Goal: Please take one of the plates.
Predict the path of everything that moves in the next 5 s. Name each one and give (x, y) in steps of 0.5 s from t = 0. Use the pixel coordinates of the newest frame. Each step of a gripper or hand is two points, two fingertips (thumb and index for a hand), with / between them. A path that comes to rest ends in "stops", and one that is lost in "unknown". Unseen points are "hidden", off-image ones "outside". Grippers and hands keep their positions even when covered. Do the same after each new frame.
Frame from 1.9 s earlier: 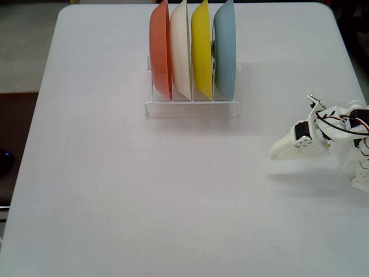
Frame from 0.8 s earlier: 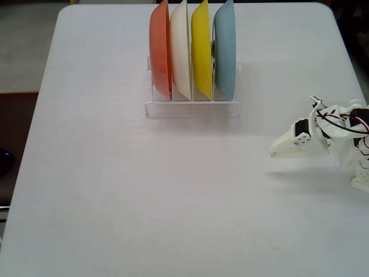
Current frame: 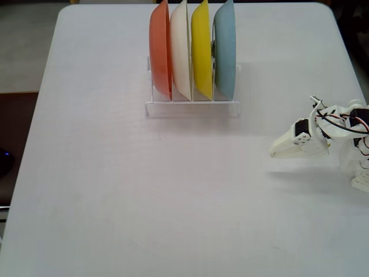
blue plate: (225, 50) (225, 50) (225, 50) (225, 50) (225, 50) (225, 50) (225, 50) (225, 50) (229, 48) (232, 34) (243, 23)
gripper: (270, 154)/(270, 154) (264, 140)/(264, 140) (272, 94)/(269, 89) (272, 66)/(263, 55) (248, 67)/(235, 58) (241, 60)/(227, 55) (235, 56)/(221, 54) (232, 58)/(221, 58) (229, 48)/(229, 48) (233, 26)/(233, 26) (245, 5)/(245, 5)

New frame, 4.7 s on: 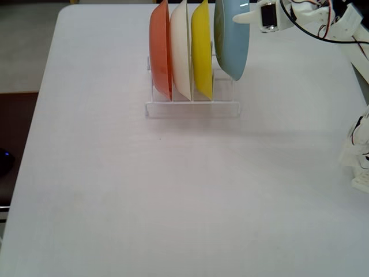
blue plate: (232, 25) (251, 21) (265, 22) (246, 43) (209, 46) (180, 52) (160, 54) (147, 59) (144, 60) (144, 63) (138, 65)
gripper: (237, 15)/(236, 15) (252, 4)/(252, 4) outside outside outside (224, 2)/(225, 2) (213, 8)/(213, 8) (199, 20)/(200, 19) (198, 22)/(198, 22) (199, 25)/(200, 24) (190, 38)/(209, 27)

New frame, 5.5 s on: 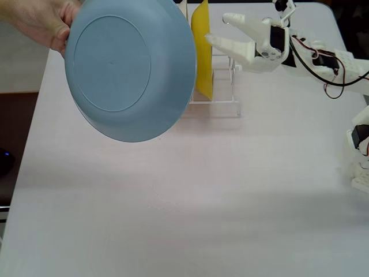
human hand: (67, 35)/(82, 33) (60, 31)/(76, 30) outside outside outside outside outside outside outside outside outside
gripper: (214, 34)/(228, 17) (234, 52)/(242, 33) (247, 84)/(250, 66) (255, 112)/(255, 100) (266, 122)/(266, 122) (266, 137)/(266, 137) (271, 146)/(271, 146) (273, 149)/(272, 148) stops

